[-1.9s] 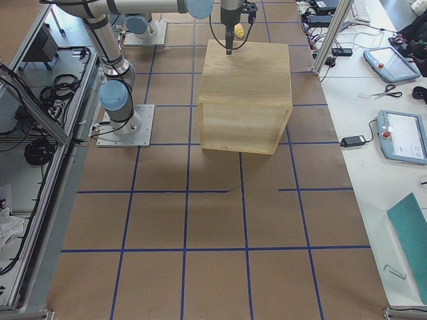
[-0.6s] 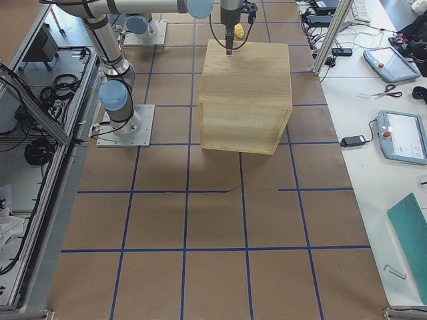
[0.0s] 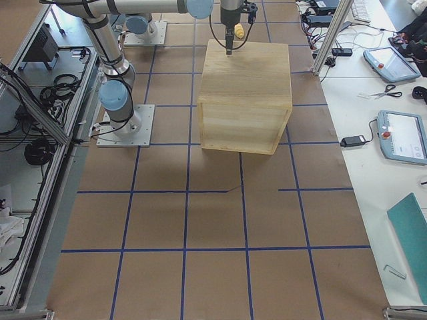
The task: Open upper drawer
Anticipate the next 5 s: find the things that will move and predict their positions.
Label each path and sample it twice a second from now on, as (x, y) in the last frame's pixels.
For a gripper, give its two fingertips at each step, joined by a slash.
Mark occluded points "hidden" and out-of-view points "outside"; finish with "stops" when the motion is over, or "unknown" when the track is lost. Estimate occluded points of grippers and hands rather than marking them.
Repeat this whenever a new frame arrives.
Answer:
right gripper: outside outside outside outside (238, 25)/(246, 25) (239, 30)/(247, 30) (240, 35)/(247, 35) (241, 40)/(248, 40) (240, 43)/(247, 43) stops

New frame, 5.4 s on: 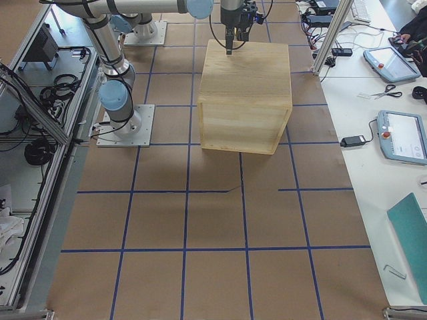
wooden upper drawer: hidden hidden hidden hidden (248, 57) (248, 54) (248, 51) (248, 47) (248, 43) (249, 40) (249, 38)
right gripper: (239, 47)/(246, 47) (239, 47)/(246, 47) (240, 46)/(246, 46) (242, 45)/(247, 45) (243, 44)/(248, 44) (245, 41)/(250, 41) (247, 37)/(252, 37) (249, 34)/(254, 34) (251, 30)/(256, 30) (252, 28)/(257, 28) (253, 25)/(258, 25)

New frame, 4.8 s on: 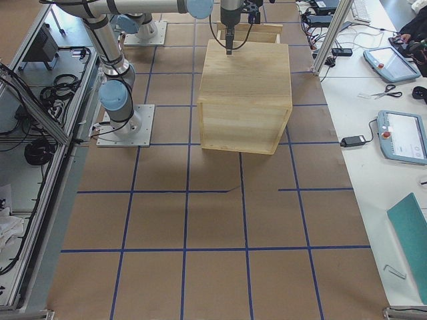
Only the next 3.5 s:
right gripper: (252, 26)/(258, 26) (253, 24)/(259, 24) (254, 22)/(259, 22) (254, 20)/(259, 20) (253, 17)/(259, 17) (251, 9)/(257, 9) (250, 3)/(256, 3) outside

